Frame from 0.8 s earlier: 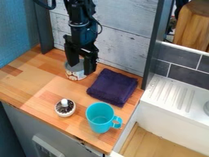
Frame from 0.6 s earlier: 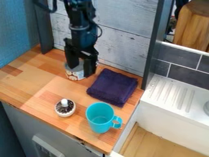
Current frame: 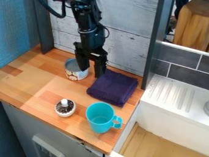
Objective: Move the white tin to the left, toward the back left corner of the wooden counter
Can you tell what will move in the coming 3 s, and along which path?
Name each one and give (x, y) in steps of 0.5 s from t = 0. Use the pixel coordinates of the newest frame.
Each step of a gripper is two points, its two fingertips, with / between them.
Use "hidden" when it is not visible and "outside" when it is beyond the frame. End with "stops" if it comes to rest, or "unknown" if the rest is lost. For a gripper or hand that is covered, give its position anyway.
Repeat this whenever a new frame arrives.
white tin can: (76, 69) (75, 69) (69, 67) (62, 66) (56, 64) stops
black robot gripper: (84, 70)/(98, 78) (87, 71)/(101, 77) (79, 68)/(93, 74) (71, 65)/(85, 70) (63, 62)/(78, 67) (49, 60)/(65, 65) (44, 57)/(60, 62)

